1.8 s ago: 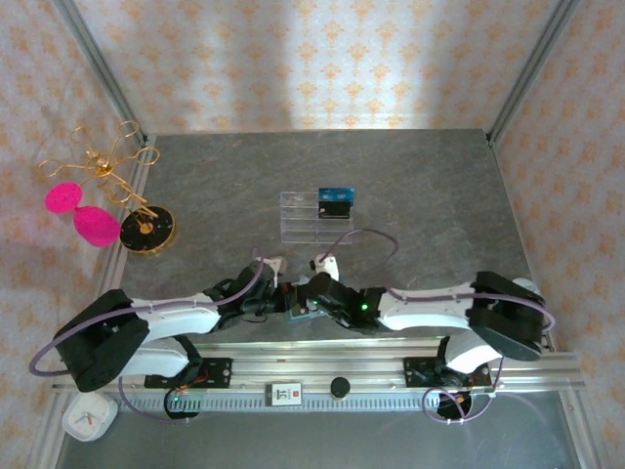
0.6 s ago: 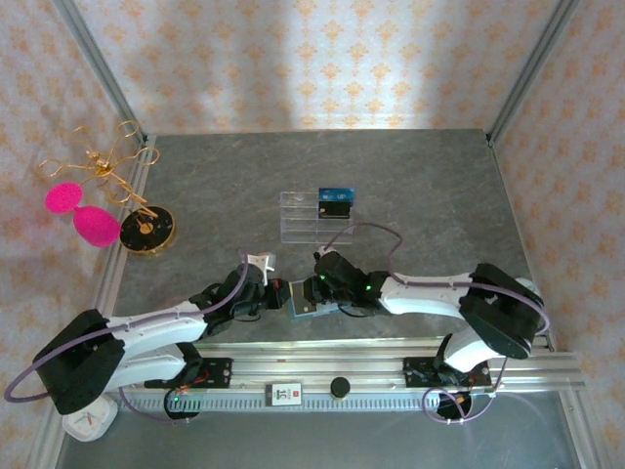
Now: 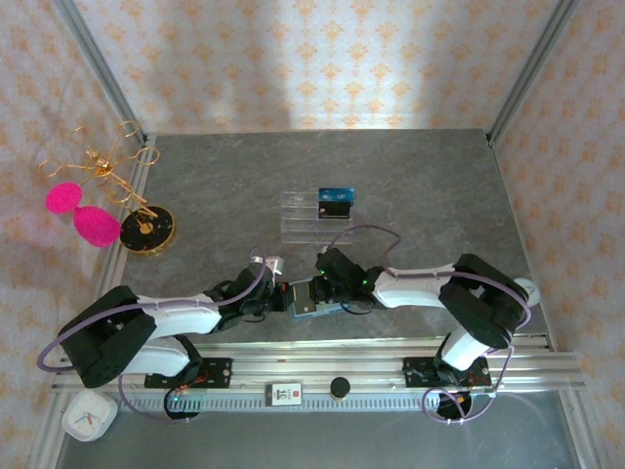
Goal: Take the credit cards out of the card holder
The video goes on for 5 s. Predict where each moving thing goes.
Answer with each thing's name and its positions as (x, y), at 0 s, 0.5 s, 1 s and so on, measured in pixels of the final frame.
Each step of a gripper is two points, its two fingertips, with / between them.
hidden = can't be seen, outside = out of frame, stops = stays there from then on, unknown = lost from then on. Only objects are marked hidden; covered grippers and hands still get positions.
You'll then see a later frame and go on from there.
black credit card: (305, 297) (306, 297) (309, 296) (311, 296) (311, 296) (312, 295) (317, 293) (331, 284) (327, 256) (315, 235) (305, 237)
robot's left gripper: (294, 292)/(294, 292) (295, 292)/(295, 292) (298, 289)/(298, 289) (305, 290)/(305, 290) (301, 293)/(301, 293) (299, 296)/(299, 296) (301, 295)/(301, 295) (301, 295)/(301, 295) (297, 262)/(305, 264) (295, 247)/(297, 251) (297, 246)/(298, 248)
robot's right gripper: (312, 290)/(316, 290) (315, 290)/(315, 290) (319, 288)/(326, 288) (316, 292)/(323, 292) (315, 291)/(322, 291) (314, 292)/(321, 291) (319, 292)/(319, 292) (337, 283)/(337, 283) (338, 253)/(338, 253) (326, 230)/(326, 230) (316, 236)/(316, 236)

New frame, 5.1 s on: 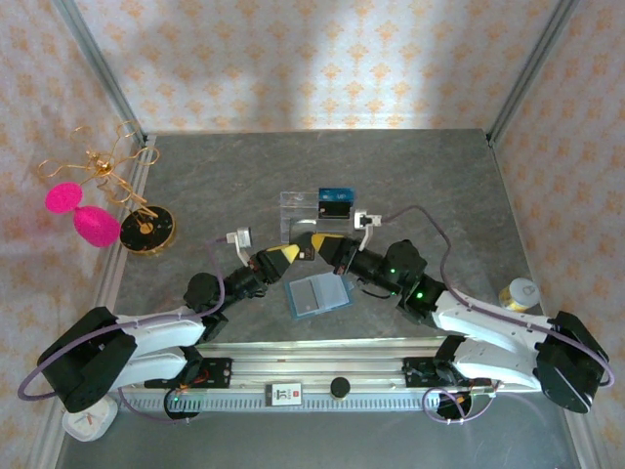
black credit card: (303, 239) (328, 217) (335, 205) stops
robot's left gripper: (297, 247)/(297, 247) (320, 225)/(320, 225) (324, 206)/(324, 206) (328, 200)/(328, 200) (327, 200)/(327, 200) (328, 200)/(328, 200) (329, 201)/(329, 202) (329, 203)/(329, 203) (331, 189)/(333, 195) (303, 173)/(316, 184) (261, 236)/(272, 234)
robot's right gripper: (314, 237)/(314, 237) (363, 223)/(364, 223) (387, 228)/(387, 228) (395, 225)/(395, 225) (392, 222)/(392, 222) (392, 223)/(392, 223) (392, 223)/(392, 223) (393, 223)/(393, 223) (387, 221)/(394, 224) (339, 256)/(349, 256) (301, 294)/(310, 289)

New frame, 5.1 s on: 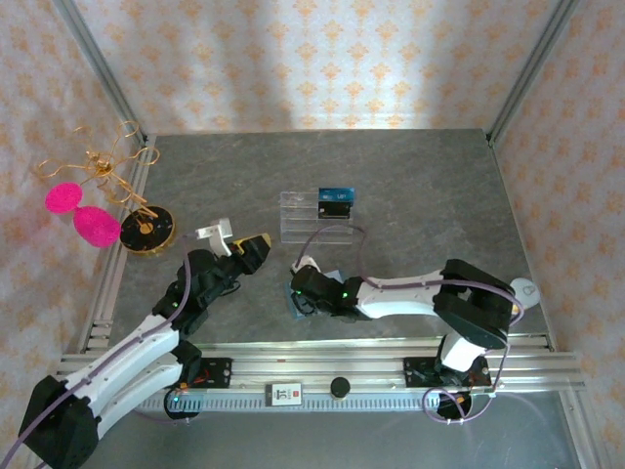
blue card holder: (318, 294) (316, 294) (307, 297) (306, 299) stops
robot's left gripper: (256, 238)/(267, 235) (255, 250)/(266, 247) (280, 274)/(280, 274) (312, 286)/(312, 286) (319, 270)/(320, 270) (280, 287)/(280, 287) (280, 293)/(280, 293) (282, 292)/(283, 292) stops
robot's right gripper: (299, 295)/(308, 290) (301, 292)/(301, 292) (297, 288)/(297, 288) (312, 275)/(323, 274) (333, 271)/(341, 271) (297, 288)/(301, 287) (297, 288)/(301, 288) (299, 290)/(300, 290) (298, 290)/(301, 290) (302, 290)/(302, 290) (312, 291)/(312, 291)

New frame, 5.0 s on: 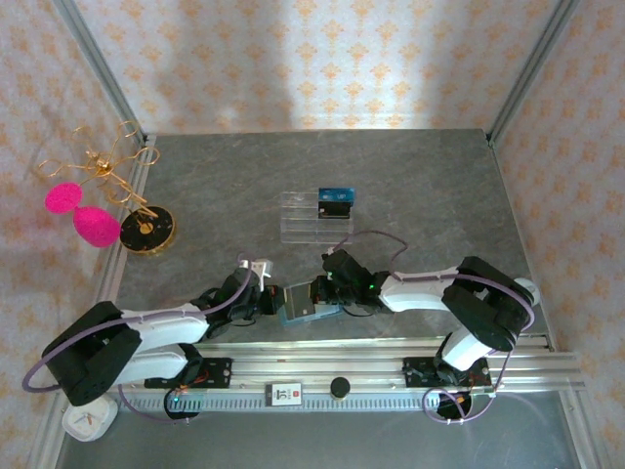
black credit card: (302, 300) (301, 300) (305, 301) (311, 300) (313, 300) (315, 289) (307, 270) (300, 258) (300, 257) (318, 232) (333, 211)
robot's left gripper: (285, 293)/(285, 293) (297, 295)/(297, 295) (297, 297)/(297, 297) (296, 297)/(296, 297) (296, 293)/(296, 293) (298, 285)/(304, 285) (294, 274)/(300, 278) (294, 268)/(296, 271) (295, 268)/(295, 268) (317, 246)/(317, 246) (325, 215)/(325, 215)
robot's right gripper: (312, 291)/(312, 291) (308, 291)/(308, 291) (316, 293)/(316, 293) (321, 291)/(321, 291) (323, 292)/(323, 292) (330, 277)/(330, 277) (318, 260)/(318, 260) (311, 250)/(311, 250) (310, 248)/(310, 248) (361, 233)/(367, 233) (378, 234)/(384, 235)

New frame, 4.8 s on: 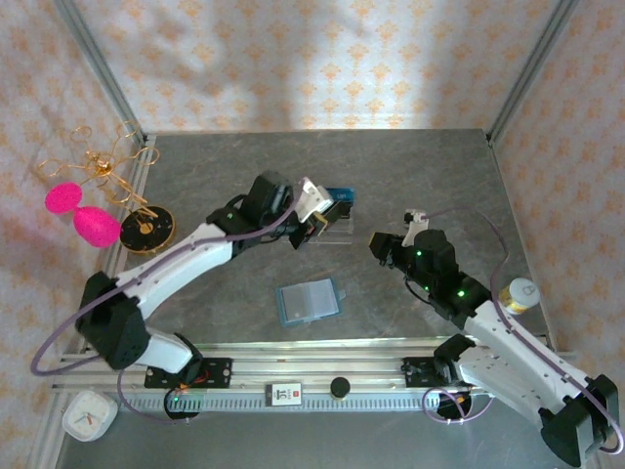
robot's left gripper: (324, 223)/(325, 223) (324, 204)/(324, 204) (323, 206)/(323, 206) (323, 206)/(323, 206) (326, 203)/(326, 203) (326, 206)/(326, 206) (325, 207)/(325, 207) (326, 195)/(326, 203) (320, 157)/(328, 168) (266, 227)/(283, 230) (246, 251)/(262, 248)
robot's right gripper: (373, 234)/(380, 235) (379, 235)/(386, 236) (386, 229)/(393, 231) (385, 229)/(392, 231) (385, 229)/(392, 231) (386, 229)/(392, 231) (385, 229)/(393, 231) (383, 228)/(394, 232) (358, 242)/(369, 243) (305, 297)/(316, 291) (288, 304)/(299, 296)

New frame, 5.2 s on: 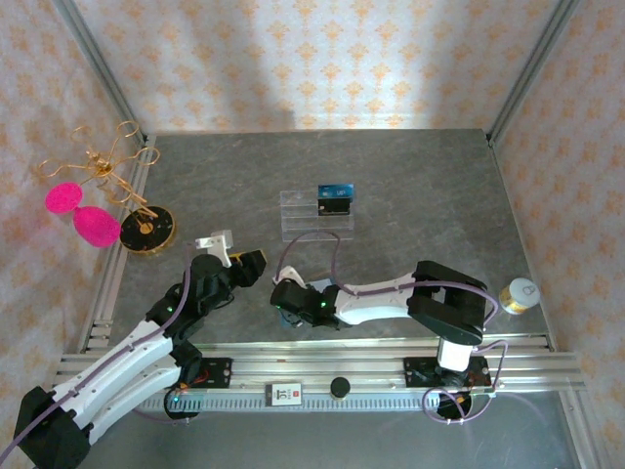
black credit card: hidden (288, 300) (296, 304) (302, 305) (302, 305) (303, 304) (303, 302) (304, 301) (309, 298) stops
robot's left gripper: (246, 254)/(261, 251) (267, 280)/(267, 280) (296, 297)/(296, 297) (327, 294)/(327, 294) (309, 288)/(309, 288) (287, 302)/(288, 302) (289, 299)/(289, 299) (290, 298)/(290, 298) (290, 295)/(290, 295) (302, 294)/(302, 294) (304, 296)/(304, 296)
robot's right gripper: (291, 302)/(294, 300) (298, 293)/(298, 293) (299, 288)/(309, 286) (334, 272)/(346, 272) (312, 273)/(319, 272) (303, 292)/(309, 291) (307, 294)/(313, 293) (312, 293)/(312, 293) (318, 290)/(323, 289) (316, 288)/(324, 288) (313, 294)/(320, 293)

